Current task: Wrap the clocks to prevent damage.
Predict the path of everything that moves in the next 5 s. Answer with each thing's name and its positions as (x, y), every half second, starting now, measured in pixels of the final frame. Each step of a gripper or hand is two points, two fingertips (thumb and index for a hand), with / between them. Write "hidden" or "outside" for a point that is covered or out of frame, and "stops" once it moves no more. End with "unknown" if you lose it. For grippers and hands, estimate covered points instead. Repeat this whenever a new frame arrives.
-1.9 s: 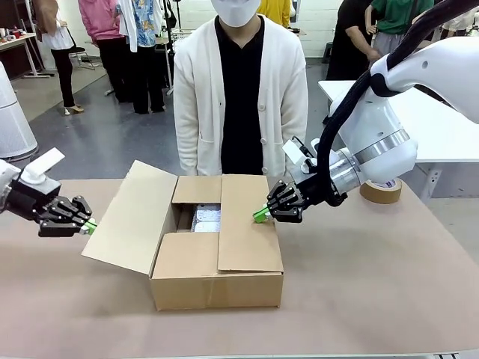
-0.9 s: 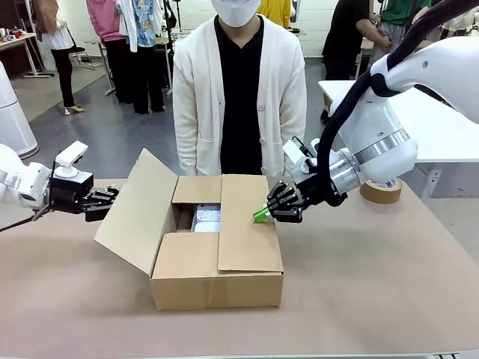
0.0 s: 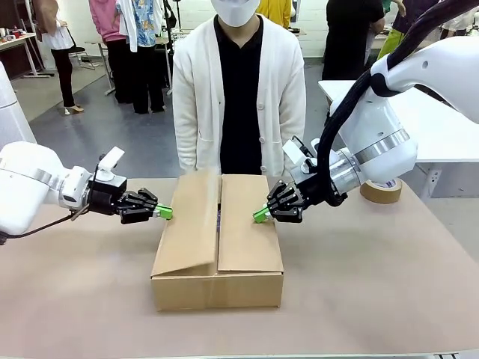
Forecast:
roll of brown packing tape: (381, 188) (381, 188) (380, 188) (321, 159) (258, 137) (218, 134) (212, 136) (214, 138) (218, 138) (219, 133) (217, 157)
hand on the left: outside outside outside (231, 145)/(228, 151) (222, 138)/(222, 143) (208, 126)/(212, 130) (203, 123)/(207, 129) (205, 120)/(207, 128) (207, 117)/(209, 123) (207, 123)/(211, 128) (211, 156)/(217, 164)
hand on the right: outside outside (364, 177)/(378, 179) (316, 142)/(322, 150) (263, 116)/(260, 130) (229, 112)/(219, 129) (217, 114)/(211, 128) (212, 120)/(213, 130) (214, 124)/(217, 132) (215, 115)/(223, 126) (215, 135)/(225, 147)

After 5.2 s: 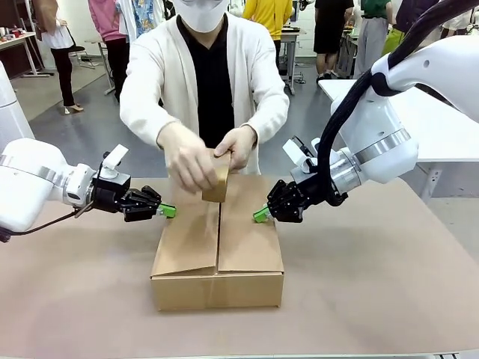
roll of brown packing tape: (216, 175) (217, 195) (219, 198) (218, 202) (219, 204) (218, 204) (215, 189) (216, 173) (218, 157) (218, 155) (219, 159)
hand on the left: (212, 174)/(218, 184) (214, 235)/(218, 246) (216, 260)/(218, 271) (216, 276)/(222, 290) (219, 292)/(220, 307) (226, 275)/(223, 291) (234, 263)/(223, 288) stops
hand on the right: (216, 154)/(226, 166) (212, 168)/(225, 185) (217, 180)/(204, 183) (215, 197)/(201, 192) (216, 204)/(203, 195) (213, 185)/(203, 190) (211, 169)/(215, 179) (212, 154)/(208, 160) (215, 141)/(204, 145) (216, 141)/(206, 143) (218, 148)/(207, 147)

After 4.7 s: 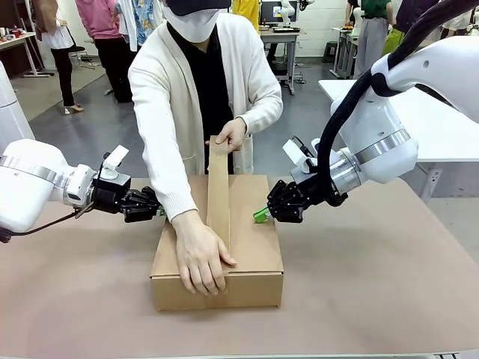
roll of brown packing tape: (219, 155) (219, 161) (219, 168) (219, 174) (220, 176) (221, 177) (228, 166) (347, 178) (384, 190) stops
hand on the left: (236, 263)/(225, 289) (236, 264)/(225, 289) (237, 264)/(225, 289) (237, 264)/(225, 289) (238, 239)/(227, 263) (239, 208)/(230, 229) (229, 180)/(234, 192) (203, 162)/(210, 171) (188, 173)/(185, 183) outside outside
hand on the right: (217, 142)/(207, 143) (218, 152)/(207, 150) (220, 162)/(208, 158) (221, 172)/(208, 165) (223, 174)/(210, 168) (225, 175)/(211, 169) (226, 166)/(228, 170) (334, 167)/(344, 171) (357, 171)/(367, 175) outside outside

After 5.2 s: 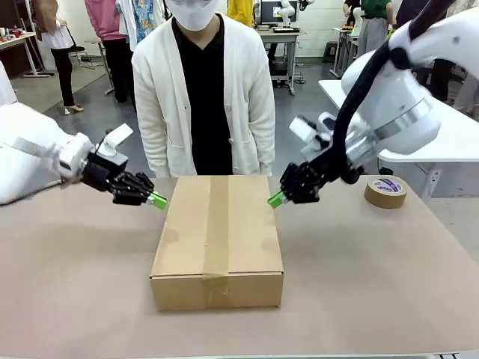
brown cardboard box: (218, 242) (218, 242) (218, 242) (218, 241) (221, 224) (231, 187) (287, 152) (358, 126) (389, 114) (411, 113) (427, 115)
hand on the left: outside (182, 156)/(184, 165) (172, 188)/(169, 208) (172, 192)/(168, 217) (180, 176)/(172, 200) (191, 147)/(183, 168) (237, 123)/(237, 144) (317, 111)/(331, 126) (365, 110)/(382, 120) (398, 108)/(414, 120) (416, 110)/(430, 122)
hand on the right: outside (263, 155)/(261, 162) (278, 188)/(280, 208) (271, 191)/(276, 223) (268, 174)/(276, 201) (270, 147)/(280, 168) (301, 121)/(310, 135) (347, 98)/(349, 111) (352, 91)/(362, 100) (374, 90)/(383, 98) (389, 91)/(396, 99)
robot's left gripper: (166, 205)/(166, 205) (108, 176)/(115, 167) (56, 166)/(67, 151) (45, 172)/(60, 151) (44, 171)/(59, 150) (44, 171)/(60, 150) (44, 171)/(60, 150) (44, 171)/(60, 150) (40, 152)/(53, 133) outside/(3, 118) outside
robot's right gripper: (271, 205)/(271, 205) (320, 158)/(324, 163) (369, 139)/(375, 150) (383, 135)/(396, 155) (387, 137)/(402, 158) (386, 137)/(401, 157) (386, 137)/(401, 157) (386, 137)/(401, 157) (394, 124)/(411, 141) (417, 112)/(443, 127) (442, 119)/(468, 136)

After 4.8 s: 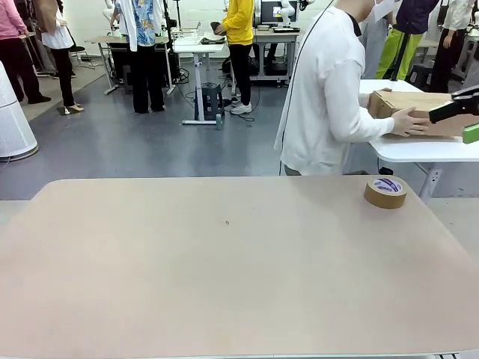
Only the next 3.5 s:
hand on the left: (415, 108)/(430, 120) (416, 112)/(430, 124) (417, 116)/(430, 127) (418, 120)/(427, 129) stops
hand on the right: (388, 90)/(397, 98) (389, 94)/(395, 102) (389, 98)/(393, 105) (386, 100)/(392, 107) stops
robot's right gripper: (430, 120)/(460, 137) (448, 120)/(467, 137) (441, 122)/(461, 140) stops

